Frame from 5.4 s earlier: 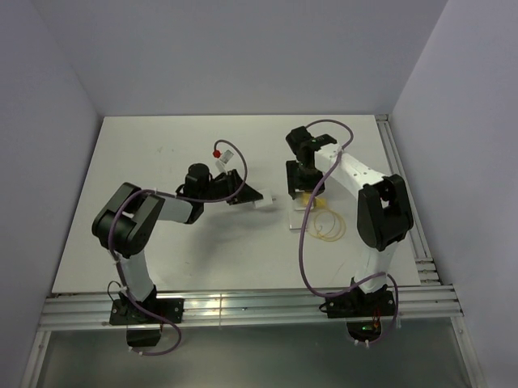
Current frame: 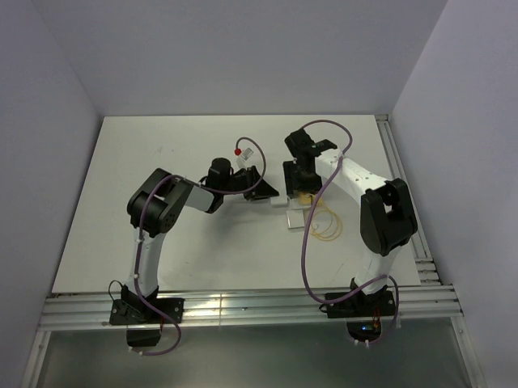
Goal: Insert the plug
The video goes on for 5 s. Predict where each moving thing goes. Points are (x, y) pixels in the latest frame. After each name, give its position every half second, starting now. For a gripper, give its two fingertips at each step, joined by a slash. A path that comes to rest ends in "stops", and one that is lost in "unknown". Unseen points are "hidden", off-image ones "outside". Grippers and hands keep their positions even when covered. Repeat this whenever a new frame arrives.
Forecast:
white cube socket with yellow patch: (300, 200) (299, 202) (298, 204) (297, 206) (296, 207) (295, 209) (294, 211) (294, 213) stops
white square charger block: (295, 219) (294, 221) (292, 223) (290, 224) (289, 226) (287, 228) (285, 230) (284, 231) (282, 233) (280, 235) (286, 235)
yellow plug with coiled cable: (325, 220) (324, 221) (323, 222) (323, 223) (322, 224) (321, 225) (321, 226) (320, 227) (320, 228) (319, 229) (321, 232)
robot's right gripper: (291, 197)/(308, 196) (291, 197)/(308, 196) (291, 198)/(308, 197) (290, 200)/(307, 199) (289, 199)/(306, 199) (290, 200)/(307, 200) (287, 202)/(303, 203) (287, 201)/(304, 203) (286, 206)/(302, 210) (282, 209)/(297, 214) (286, 210)/(302, 214)

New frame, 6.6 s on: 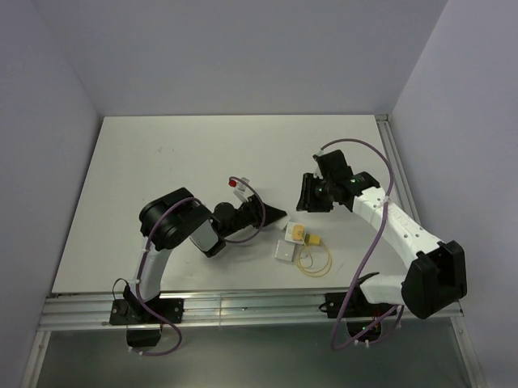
small white plug adapter: (281, 222) (280, 225) (278, 231) (278, 225) (279, 217) (269, 217) (261, 217) (260, 218) (260, 219) (257, 211) (252, 197)
white cube socket with yellow patch: (295, 233) (295, 235) (295, 237) (296, 235) (298, 232) (299, 232) (299, 232) (298, 233) (297, 233) (288, 225) (275, 210)
white square charger block: (284, 251) (286, 253) (289, 258) (287, 254) (285, 249) (285, 248) (285, 248) (284, 248) (284, 247) (277, 239) (266, 225)
yellow plug with coiled cable: (314, 255) (313, 257) (312, 262) (309, 261) (306, 260) (305, 260) (305, 260) (305, 260) (305, 260) (300, 253) (293, 241)
robot's left gripper: (282, 214)/(286, 213) (280, 219)/(284, 218) (280, 223)/(284, 222) (272, 220)/(276, 218) (277, 205)/(282, 206) (258, 205)/(264, 206) (255, 205)/(261, 205) (254, 206)/(260, 206) (254, 207)/(260, 207) (254, 203)/(260, 203) (247, 175)/(253, 176)
robot's right gripper: (298, 208)/(307, 209) (297, 211)/(309, 212) (296, 212)/(308, 213) (296, 211)/(310, 212) (285, 206)/(312, 207) (288, 215)/(315, 221) (286, 217)/(310, 225) (287, 220)/(311, 227) (288, 223)/(307, 229) (284, 219)/(301, 224) (275, 197)/(289, 202)

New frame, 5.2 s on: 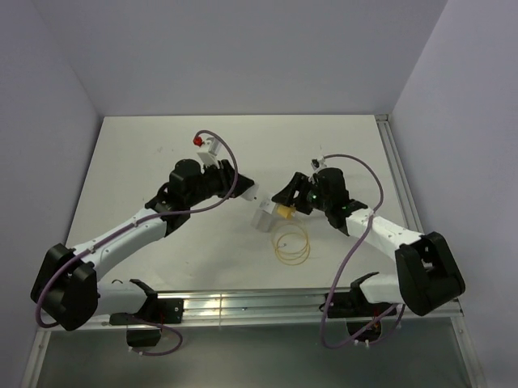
small white plug adapter: (250, 192) (256, 191) (261, 191) (264, 188) (265, 188) hidden hidden hidden hidden hidden hidden
robot's left gripper: (245, 180)/(252, 181) (248, 175)/(255, 176) (258, 178)/(266, 180) (262, 175)/(270, 177) (266, 179)/(275, 183) stops

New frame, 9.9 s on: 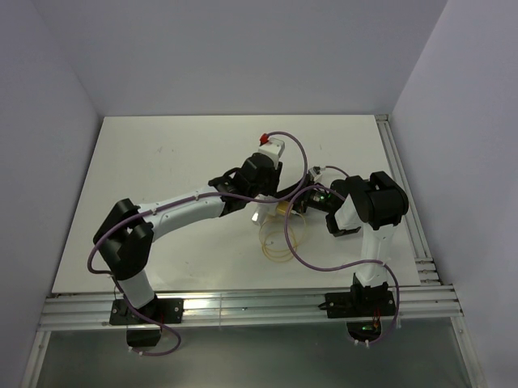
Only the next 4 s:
yellow plug with coiled cable: (281, 234) (281, 234) (281, 234) (283, 235) (285, 236) (286, 236) (287, 236) (289, 237) (291, 238)
robot's left gripper: (269, 177)/(278, 181) (269, 177)/(278, 181) (269, 178)/(278, 181) (267, 184)/(276, 186) (267, 187)/(276, 188) stops
robot's right gripper: (275, 195)/(276, 203) (275, 195)/(276, 203) (275, 195)/(276, 203) (274, 199)/(275, 207) (275, 201)/(276, 211) (276, 201)/(278, 211) stops

